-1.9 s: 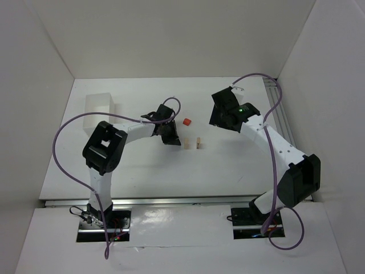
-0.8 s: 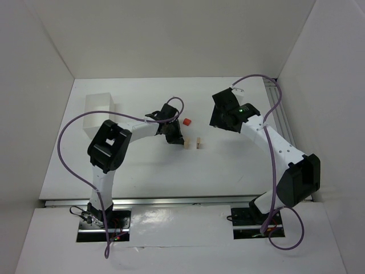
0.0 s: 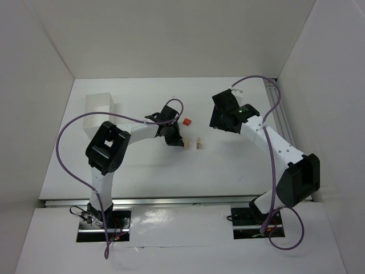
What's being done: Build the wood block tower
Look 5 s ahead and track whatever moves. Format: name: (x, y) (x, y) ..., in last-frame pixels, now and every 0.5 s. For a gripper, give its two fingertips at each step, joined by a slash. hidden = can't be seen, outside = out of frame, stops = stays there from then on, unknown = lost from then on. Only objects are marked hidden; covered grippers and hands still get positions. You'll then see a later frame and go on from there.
green arch block: hidden hidden (218, 128) (218, 128) (217, 129) (214, 130) (210, 132) (202, 136) (199, 136) stops
robot's right gripper: (215, 124)/(229, 128) (215, 125)/(229, 129) (214, 126)/(227, 129) (212, 127)/(226, 129) (211, 127)/(225, 130) (209, 129)/(223, 131) (205, 132)/(218, 133) (195, 137)/(208, 138) (193, 137)/(206, 138) stops

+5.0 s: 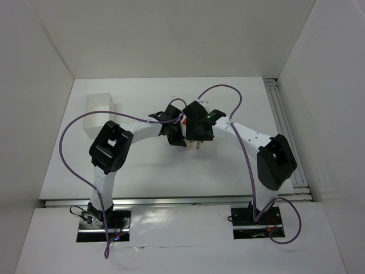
robot's left gripper: (185, 145)/(185, 145) (183, 146)/(183, 146) (180, 146)/(180, 146) (176, 146)/(176, 146) (175, 146)/(175, 146) stops

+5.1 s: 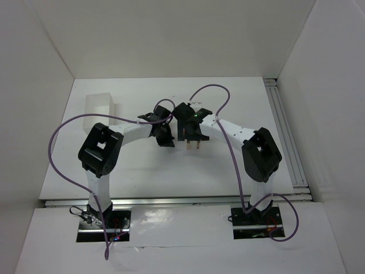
red cube: hidden (187, 122) (187, 122) (187, 122) (186, 122) (183, 120) (182, 110) (198, 109) (215, 115) (224, 115) (227, 123)
robot's left gripper: (173, 146)/(173, 146) (164, 143)/(164, 143) (151, 132)/(151, 132) (146, 135)/(149, 135) (144, 144)/(147, 143) stops
robot's right gripper: (185, 139)/(202, 139) (182, 126)/(201, 125) (185, 112)/(199, 113) (180, 117)/(193, 119) (182, 121)/(189, 122) (180, 119)/(186, 119) (177, 105)/(183, 104) (200, 110)/(206, 109) (215, 109)/(221, 109) (222, 112)/(229, 112) (226, 121)/(233, 121)

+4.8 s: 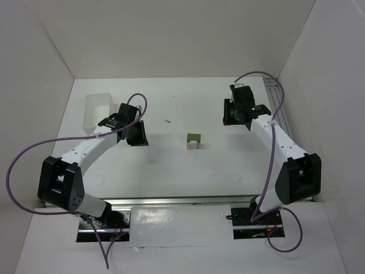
red cube: (226, 122) (228, 125) (224, 127) (217, 122) (205, 119) (195, 128) hidden hidden hidden hidden hidden
robot's right gripper: (225, 120)/(231, 120) (225, 123)/(231, 123) (221, 126)/(227, 125) (218, 126)/(223, 123) (203, 119)/(207, 114) (195, 131)/(198, 126) (194, 135)/(196, 130) (194, 138)/(196, 132) stops

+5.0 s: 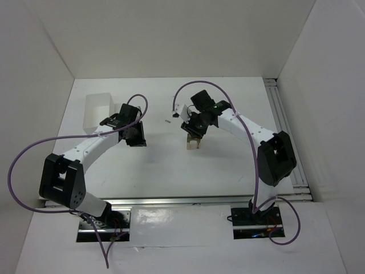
robot's right gripper: (192, 137)/(194, 132) (192, 138)/(195, 130) (188, 135)/(195, 121) (187, 109)/(203, 104) (182, 120)/(197, 116) (179, 131)/(192, 126) (178, 137)/(191, 132) (177, 139)/(190, 133) (178, 138)/(192, 132) (182, 125)/(197, 118) (185, 143)/(199, 135)

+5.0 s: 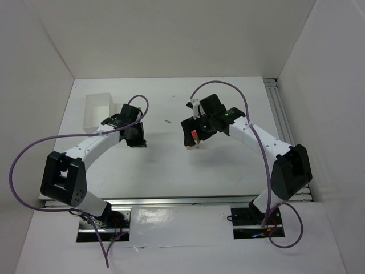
robot's left gripper: (143, 146)/(145, 145) (143, 146)/(145, 145) (143, 146)/(145, 145) (143, 146)/(145, 145) (143, 146)/(145, 145) (142, 146)/(144, 145) (141, 146)/(144, 145) (139, 142)/(141, 141) (135, 136)/(138, 136) (126, 128)/(142, 125) (127, 121)/(143, 119)
robot's right gripper: (185, 144)/(199, 136) (181, 147)/(195, 140) (180, 148)/(195, 141) (180, 147)/(195, 141) (180, 147)/(195, 140) (181, 148)/(196, 142) (223, 117)/(244, 120) (244, 122)/(262, 130) (242, 122)/(259, 131) (244, 122)/(262, 132) (247, 126)/(264, 135)

